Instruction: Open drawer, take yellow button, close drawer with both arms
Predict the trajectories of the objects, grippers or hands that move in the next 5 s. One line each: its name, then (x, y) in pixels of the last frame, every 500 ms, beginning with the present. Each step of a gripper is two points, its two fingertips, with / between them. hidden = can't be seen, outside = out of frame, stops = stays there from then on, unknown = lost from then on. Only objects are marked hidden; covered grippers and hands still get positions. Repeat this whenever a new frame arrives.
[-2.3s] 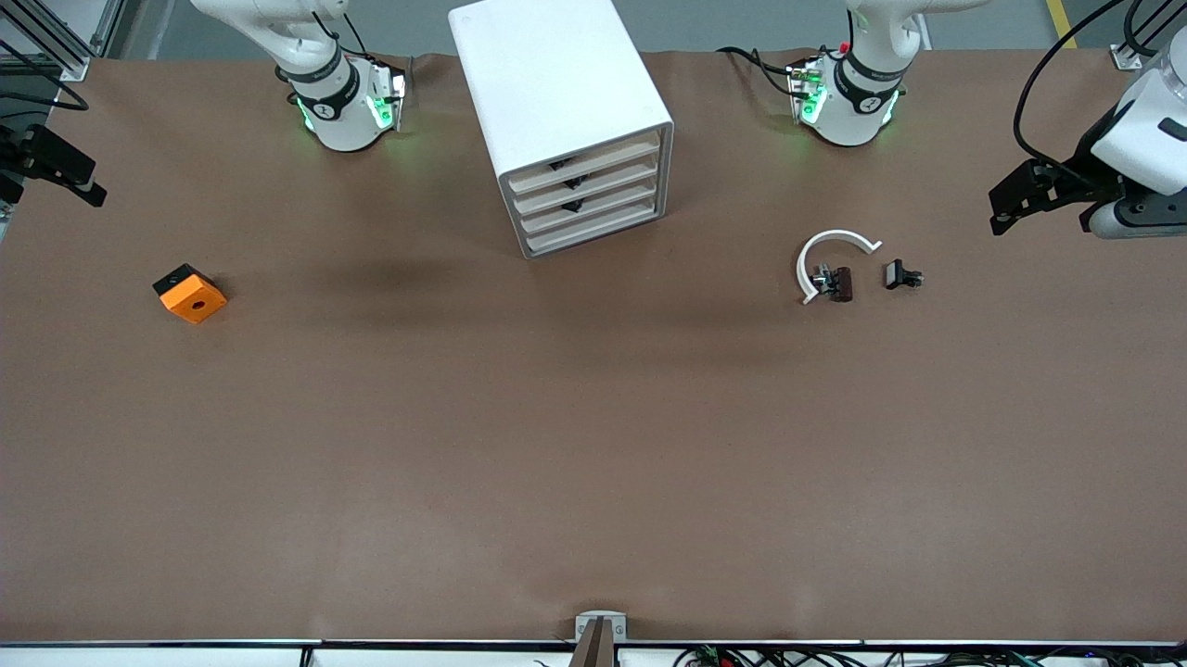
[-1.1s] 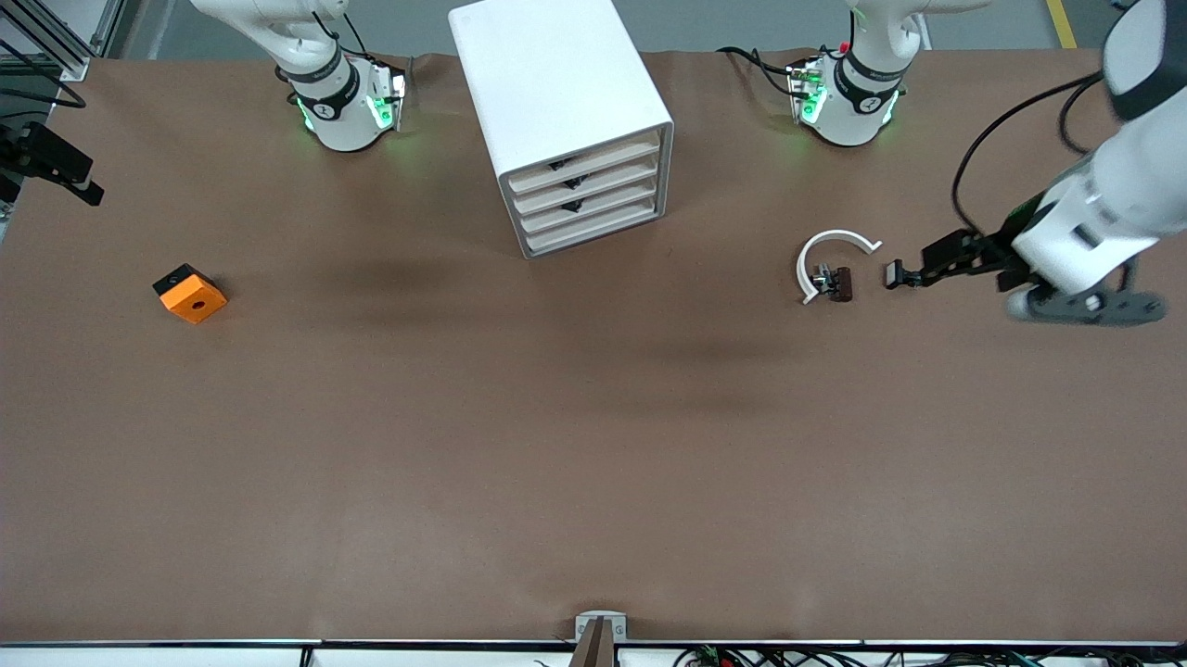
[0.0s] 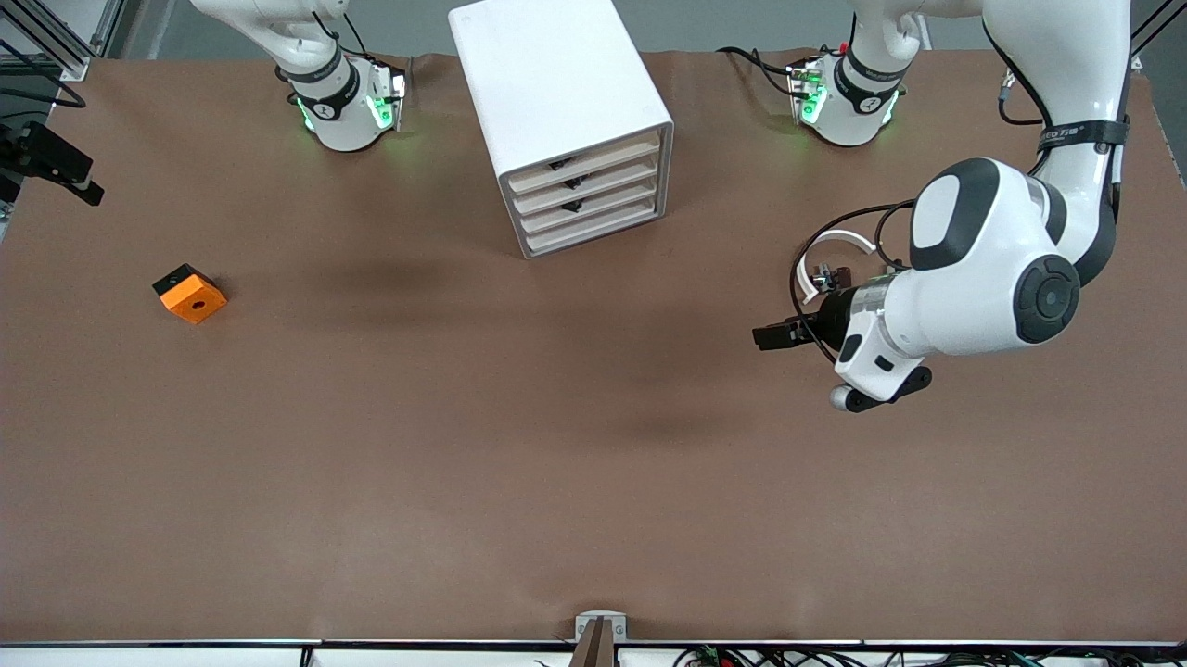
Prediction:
robot's left gripper: (757, 336)/(808, 320) (717, 352)/(754, 310) (660, 357)/(672, 300) (645, 366)/(643, 310) (632, 339)/(625, 288) (616, 313)/(604, 270) (614, 278)/(604, 238) (599, 255)/(589, 216) (599, 232)/(589, 196) (594, 224)/(588, 193) (591, 208)/(586, 179)

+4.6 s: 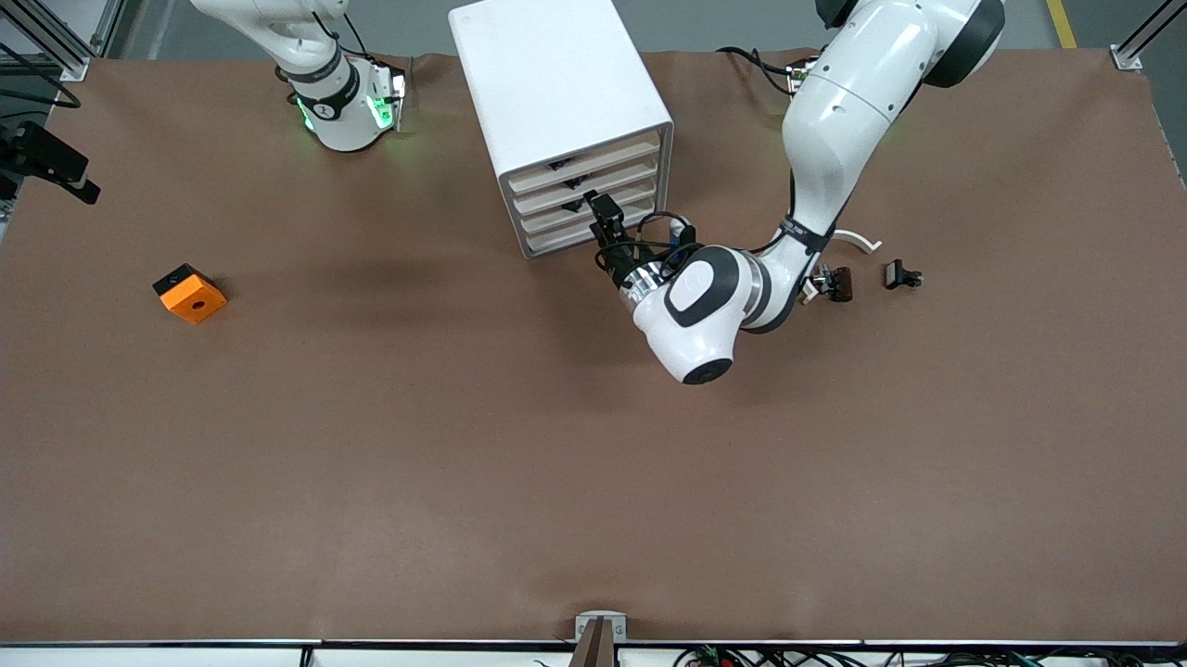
white cabinet drawer: (569, 104) (569, 104) (569, 104) (569, 104) (577, 131) (585, 159) (593, 186) stops
robot's left gripper: (593, 221)/(587, 192) (588, 203)/(584, 175) (578, 170)/(577, 160) (581, 169)/(581, 163) (596, 205)/(596, 199) (594, 234)/(593, 228) (603, 277)/(598, 246) (648, 346)/(642, 298) (715, 392)/(724, 332) (826, 383)/(845, 319) (895, 326)/(930, 270)
robot's right gripper: (16, 193)/(94, 198) (17, 193)/(94, 197) (16, 197)/(92, 202) (54, 237)/(124, 242) (65, 261)/(137, 264) (95, 294)/(163, 288) (133, 277)/(191, 291) (167, 271)/(223, 292) (321, 241)/(373, 276) (444, 220)/(488, 262) (535, 205)/(574, 246)

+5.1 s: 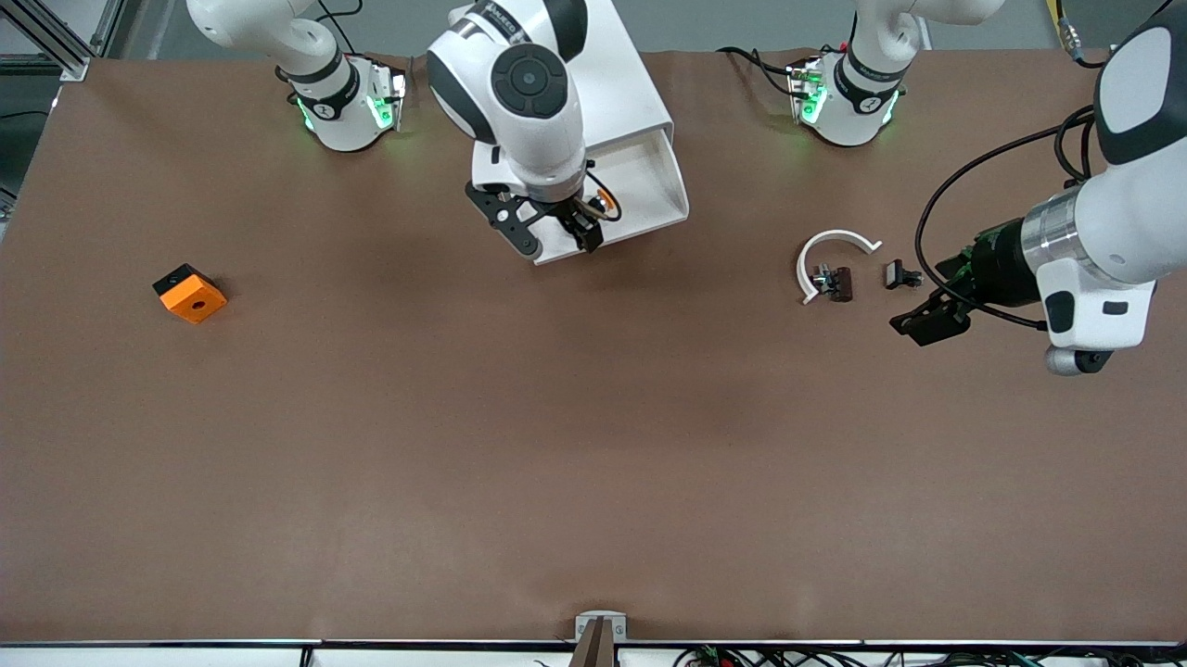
white cabinet drawer: (593, 187) (593, 187) (593, 187) (593, 187) (593, 187) (593, 187) (593, 187) (593, 187) (593, 187) (591, 179) (582, 146)
yellow-capped black push button: (588, 215) (588, 215) (588, 215) (592, 217) (597, 215) (591, 218) (507, 254) (369, 301) (290, 342) (234, 359) (237, 364)
robot's left gripper: (897, 326)/(939, 275) (904, 328)/(961, 294) (909, 347)/(971, 324) (867, 351)/(928, 333) (838, 355)/(900, 340) (819, 360)/(881, 347) (763, 361)/(825, 353) (671, 337)/(728, 327) (613, 283)/(667, 275) (590, 256)/(642, 249) (573, 228)/(625, 222)
robot's right gripper: (543, 203)/(582, 243) (557, 193)/(596, 232) (558, 205)/(597, 243) (570, 219)/(588, 237) (575, 214)/(593, 231) (580, 221)/(598, 238) (481, 265)/(504, 280) (351, 317)/(378, 325) (266, 365)/(291, 369) (213, 375)/(236, 378) (209, 375)/(232, 379)

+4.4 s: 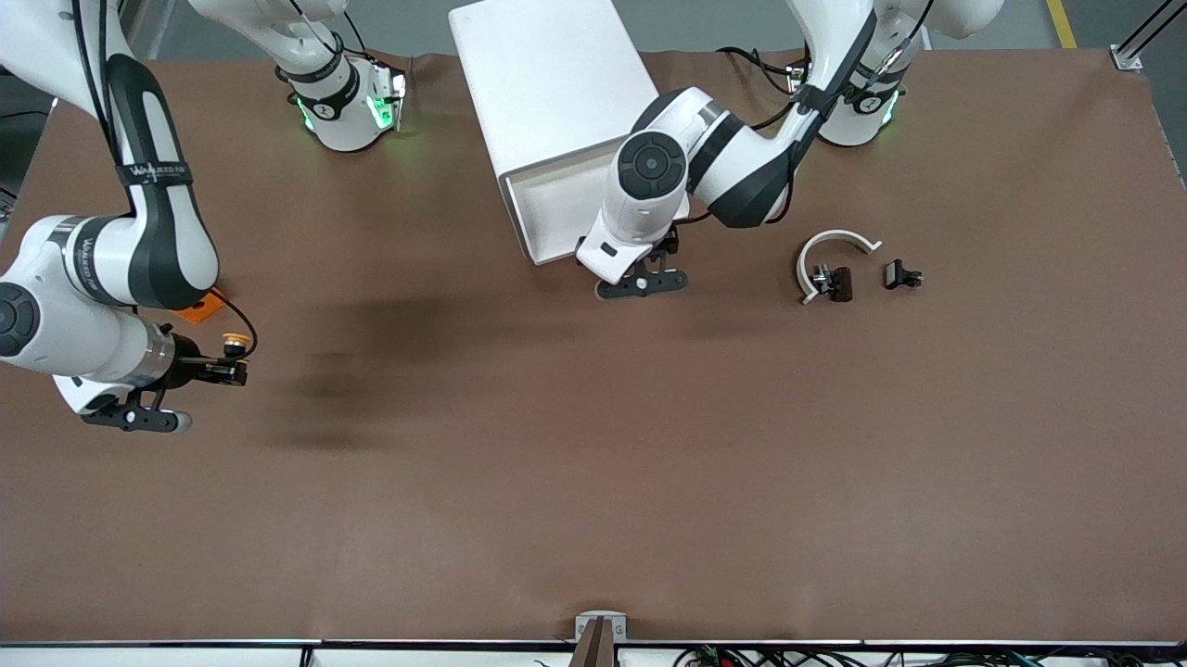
white cabinet drawer: (593, 187) (584, 155) (575, 122) (569, 104) stops
robot's left gripper: (595, 262)/(648, 255) (577, 237)/(629, 231) (564, 204)/(614, 199) (559, 193)/(609, 187) (559, 197)/(609, 191) (635, 297)/(687, 283) (751, 360)/(809, 347) (909, 361)/(976, 351) (992, 298)/(1069, 293) (981, 290)/(1057, 286) (986, 288)/(1063, 283)
robot's right gripper: (215, 376)/(239, 379) (216, 374)/(238, 378) (212, 383)/(234, 386) (227, 385)/(248, 388) (231, 384)/(252, 387) (214, 381)/(254, 389) (178, 375)/(229, 384) (134, 361)/(194, 366) (80, 332)/(150, 333) (15, 306)/(94, 309) (4, 270)/(85, 273)

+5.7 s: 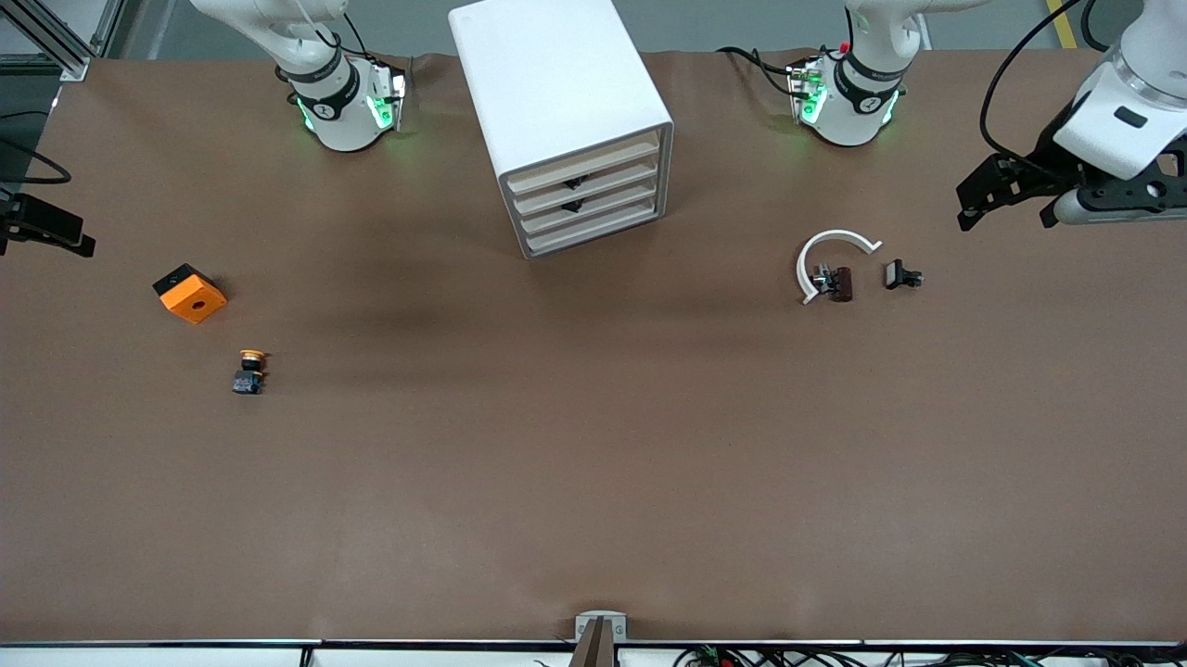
robot's left gripper: (964, 225)/(1039, 222) (958, 219)/(1034, 215) (963, 224)/(1038, 219) (970, 233)/(1045, 228) (975, 236)/(1051, 230) (979, 237)/(1055, 231) (981, 238)/(1057, 231) (978, 232)/(1054, 226) (977, 229)/(1053, 223) (974, 221)/(1050, 215) (987, 208)/(1063, 200)
robot's right gripper: (7, 246)/(89, 248) (26, 222)/(106, 222) (38, 204)/(116, 205) (32, 203)/(111, 204) (22, 201)/(103, 202) (16, 198)/(98, 199) stops

